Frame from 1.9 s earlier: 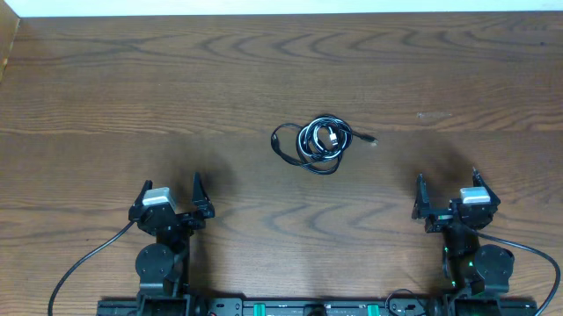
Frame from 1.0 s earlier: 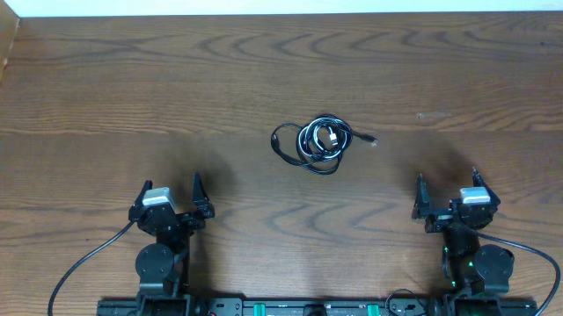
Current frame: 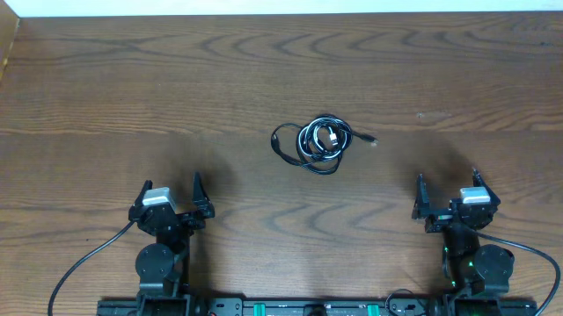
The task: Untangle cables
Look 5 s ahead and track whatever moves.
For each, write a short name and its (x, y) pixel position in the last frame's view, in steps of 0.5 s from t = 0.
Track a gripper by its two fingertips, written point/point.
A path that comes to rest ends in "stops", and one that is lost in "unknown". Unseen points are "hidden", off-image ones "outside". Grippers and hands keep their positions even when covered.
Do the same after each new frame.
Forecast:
robot's left gripper: (152, 182)/(197, 175) (152, 182)/(197, 175) (152, 182)/(197, 175) (152, 182)/(197, 175) (152, 182)/(197, 175) (152, 182)/(197, 175) (163, 181)/(206, 178) (177, 177)/(218, 177) (228, 171)/(264, 185) (256, 159)/(292, 180) (260, 155)/(297, 171)

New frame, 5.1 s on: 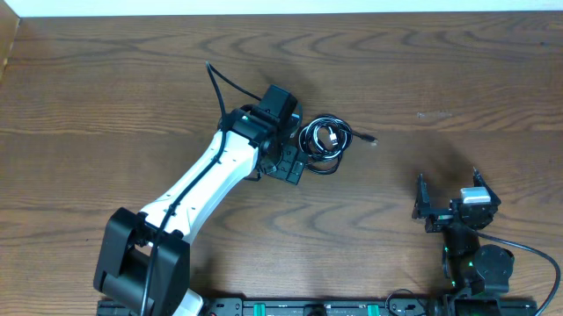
black cable: (318, 144) (318, 144) (318, 144) (318, 144) (318, 144) (318, 144) (318, 144) (318, 144) (319, 144) (320, 149) (319, 162)
white cable: (324, 139) (324, 139) (324, 139) (324, 139) (324, 139) (324, 139) (324, 139) (324, 139) (324, 139) (324, 144) (321, 158)
robot's left gripper: (260, 157)/(297, 172) (262, 153)/(300, 167) (254, 160)/(293, 154) (254, 161)/(291, 149) (267, 155)/(283, 149) (269, 153)/(282, 147) (274, 154)/(286, 148) (275, 154)/(287, 148) (276, 155)/(284, 151) (281, 152)/(282, 151) (283, 158)/(285, 158)

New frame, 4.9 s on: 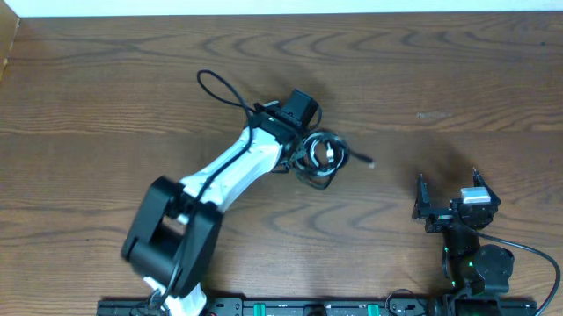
black cable: (318, 157) (319, 180) stops
white cable: (320, 153) (325, 178) stops
robot's left gripper: (280, 153)/(281, 153) (294, 163)/(296, 162) (282, 168)/(305, 163) (253, 171)/(285, 159) (250, 167)/(286, 151) (228, 163)/(261, 141) (221, 164)/(254, 142) (207, 164)/(238, 141) (206, 167)/(237, 143) stops
robot's right gripper: (420, 178)/(470, 174) (420, 178)/(470, 174) (420, 177)/(470, 173) (422, 173)/(472, 171) (419, 170)/(469, 165) (362, 169)/(381, 143) (311, 195)/(322, 172) (302, 204)/(315, 181) (303, 202)/(316, 180) (300, 205)/(308, 189) (308, 175)/(308, 175)

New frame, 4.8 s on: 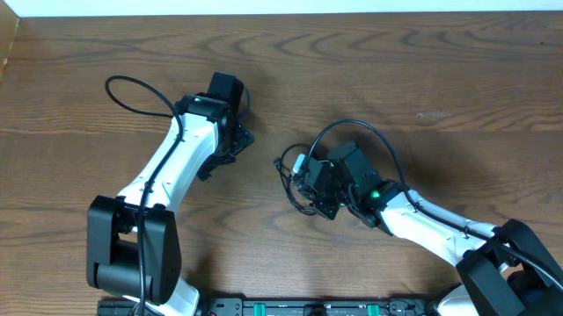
black cable: (315, 181) (317, 181) (320, 181) (322, 182) (325, 181) (328, 181) (330, 181) (331, 181) (334, 181) (341, 183) (334, 180)
white cable: (322, 180) (325, 180) (327, 179) (330, 179) (331, 179) (332, 180) (333, 180) (334, 180) (338, 182) (344, 186) (338, 182)
robot's left gripper: (206, 168)/(237, 145) (205, 169)/(237, 145) (205, 169)/(237, 147) (205, 169)/(237, 147) (205, 169)/(237, 146) (223, 168)/(259, 155) (265, 166)/(302, 167) (292, 181)/(328, 186) (317, 182)/(339, 185) (330, 185)/(332, 185) (327, 149)/(329, 149)
robot's right gripper: (300, 190)/(300, 190) (348, 153)/(348, 153) (351, 159)/(351, 159) (342, 191)/(353, 178) (362, 173)/(391, 163) (373, 167)/(415, 168) (369, 159)/(409, 163) (373, 158)/(412, 164) (375, 159)/(411, 165) (392, 163)/(395, 163) (377, 156)/(382, 156)

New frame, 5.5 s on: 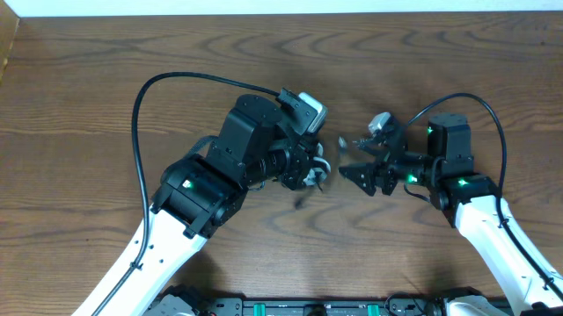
white cable: (312, 168) (308, 162) (312, 164) (318, 166) (322, 166) (320, 159) (317, 148) (323, 150) (325, 151) (325, 149) (323, 144)
robot's left gripper: (316, 139)/(317, 141) (318, 136)/(319, 137) (320, 137)/(322, 138) (321, 136)/(323, 137) (330, 141)/(331, 142) (297, 137)/(309, 145) (283, 135)/(299, 143) (291, 135)/(312, 146) (295, 138)/(312, 149) (305, 143)/(306, 144) (303, 137)/(305, 138)
robot's right gripper: (341, 168)/(357, 147) (331, 183)/(343, 151) (321, 182)/(330, 150) (324, 170)/(327, 160) (324, 169)/(326, 162) (324, 163)/(324, 163) (325, 148)/(325, 148) (325, 147)/(325, 147) (324, 149)/(324, 149) (326, 147)/(326, 147) (333, 153)/(336, 141)

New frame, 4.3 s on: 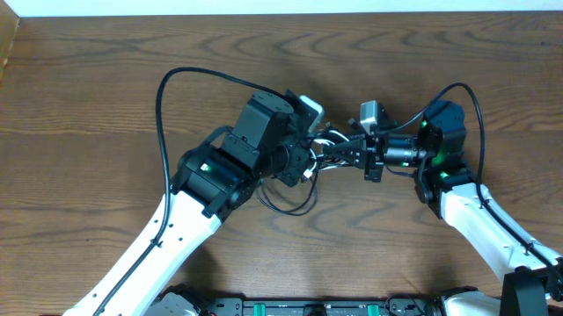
black cable: (311, 168) (311, 165) (310, 163) (313, 162) (317, 161) (337, 170) (333, 171) (322, 169) (317, 168) (318, 156) (316, 149)
white cable: (326, 151) (324, 146) (322, 141) (322, 140) (327, 140) (342, 151) (340, 149) (333, 144) (329, 142) (327, 130) (323, 122)
robot's left gripper: (304, 142)/(307, 145) (305, 142)/(307, 143) (300, 137)/(302, 138) (299, 139)/(301, 140) (303, 135)/(305, 136) (330, 152)/(332, 153) (327, 145)/(329, 147) (309, 120)/(311, 121) (307, 111)/(310, 112) (308, 112)/(310, 112) (296, 106)/(298, 107)
robot's right gripper: (325, 147)/(325, 147) (328, 152)/(330, 143) (335, 152)/(339, 140) (344, 132)/(347, 123) (347, 141)/(346, 130) (347, 139)/(347, 132) (348, 141)/(348, 140) (339, 149)/(339, 149) (336, 150)/(336, 149) (343, 146)/(343, 144) (349, 142)/(349, 134)

